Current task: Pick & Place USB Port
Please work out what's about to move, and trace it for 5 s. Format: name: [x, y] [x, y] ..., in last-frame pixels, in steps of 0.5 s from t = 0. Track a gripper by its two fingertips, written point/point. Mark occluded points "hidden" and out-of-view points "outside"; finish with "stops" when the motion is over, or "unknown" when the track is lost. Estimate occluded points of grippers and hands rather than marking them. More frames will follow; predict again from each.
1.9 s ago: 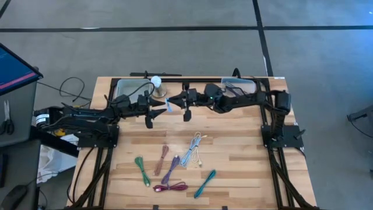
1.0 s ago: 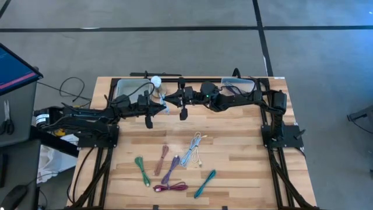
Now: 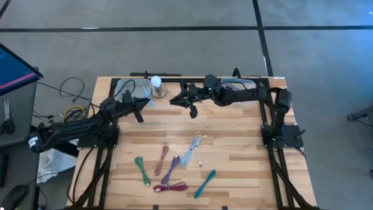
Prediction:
pale blue cable: [149, 96] [142, 89] [136, 83] [133, 83] [136, 89] [138, 93] stops
robot's left gripper: [150, 98]/[150, 99] [145, 91]/[145, 92] [137, 88]/[138, 88] [134, 89]/[135, 89] [134, 90]/[135, 91] [143, 92]/[144, 94] [148, 104]/[148, 104] [150, 109]/[150, 109] stops
robot's right gripper: [170, 103]/[170, 102] [192, 105]/[192, 104] [209, 108]/[209, 108] [212, 112]/[212, 112] [212, 117]/[212, 116] [212, 120]/[212, 120] [211, 119]/[211, 119] [214, 132]/[213, 131] [220, 143]/[219, 141] [222, 150]/[222, 147] [214, 161]/[214, 158]

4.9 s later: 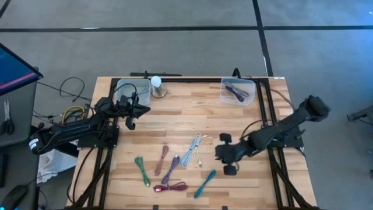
teal cable: [205, 184] [205, 184] [205, 184] [205, 182] [205, 169] [213, 139] [232, 111] [239, 90] [238, 86] hidden hidden
robot's right gripper: [216, 160]/[216, 157] [215, 169]/[214, 164] [212, 177]/[209, 169] [212, 177]/[212, 176] [214, 167]/[214, 167] [224, 137]/[224, 137] [242, 112]/[242, 112] [244, 95]/[244, 95] [241, 91]/[241, 91] [240, 95]/[240, 94] [239, 89]/[241, 87]

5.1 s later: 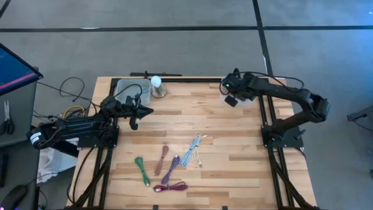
white cable: [197, 149] [197, 149] [197, 149] [197, 149] [197, 149] [197, 149] [197, 149] [197, 149] [197, 149] [199, 143] [200, 128]
light blue cable: [191, 151] [191, 151] [191, 151] [191, 151] [191, 151] [191, 151] [191, 151] [191, 151] [190, 149] [183, 147] [183, 147]
robot's right gripper: [236, 90]/[238, 87] [214, 111]/[215, 108] [205, 135]/[205, 132] [199, 154]/[198, 150] [197, 156]/[196, 152] [197, 158]/[195, 154] [196, 159]/[194, 155] [195, 157]/[193, 153] [194, 153]/[194, 153] [198, 142]/[198, 142] [201, 122]/[201, 122]

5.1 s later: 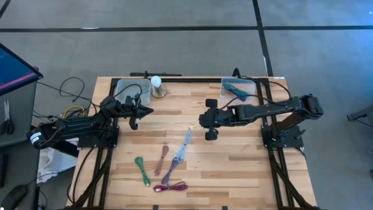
white cable: [200, 124] [188, 117] [175, 116] [165, 115] [165, 114] [165, 113] [163, 105] [153, 94] [145, 89] [138, 85] [137, 86]
robot's left gripper: [153, 110]/[153, 111] [153, 115]/[152, 117] [156, 113]/[155, 119] [158, 111]/[157, 117] [158, 113]/[157, 115] [158, 114]/[158, 114] [154, 103]/[154, 103] [143, 93]/[143, 93] [131, 84]/[131, 85] [128, 83]/[128, 83] [130, 86]/[130, 86]
robot's right gripper: [199, 119]/[199, 119] [189, 114]/[189, 114] [172, 116]/[172, 116] [162, 112]/[162, 112] [162, 112]/[162, 112] [163, 112]/[163, 112] [183, 108]/[183, 106] [207, 116]/[207, 116] [224, 119]/[224, 119] [227, 122]/[227, 122] [227, 124]/[227, 124]

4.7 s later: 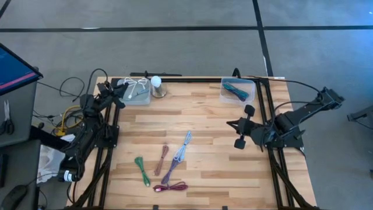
white cable: [136, 83] [137, 87] [137, 88] [137, 88] [136, 89] [135, 89] [134, 87] [133, 88] [134, 90] [136, 91] [138, 92]
robot's left gripper: [129, 84]/[129, 84] [131, 87]/[131, 87] [134, 90]/[134, 90] [135, 90]/[135, 90] [134, 91]/[135, 91] [131, 89]/[137, 92] [130, 82]/[137, 85] [132, 84]/[138, 87] [139, 88]/[140, 89] [136, 86]/[143, 91] [143, 88]/[146, 95]

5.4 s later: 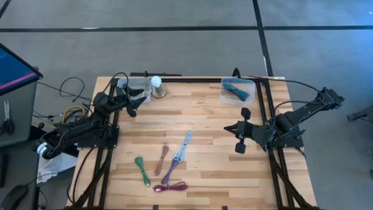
robot's left gripper: [144, 90]/[146, 97] [145, 97]/[144, 104] [143, 108]/[141, 112] [140, 113]/[138, 116] [143, 105]/[142, 107] [113, 116]/[112, 117] [133, 104]/[133, 104] [139, 110]/[139, 110] [151, 120]/[151, 120] [157, 129]/[157, 129] [154, 136]/[154, 136]

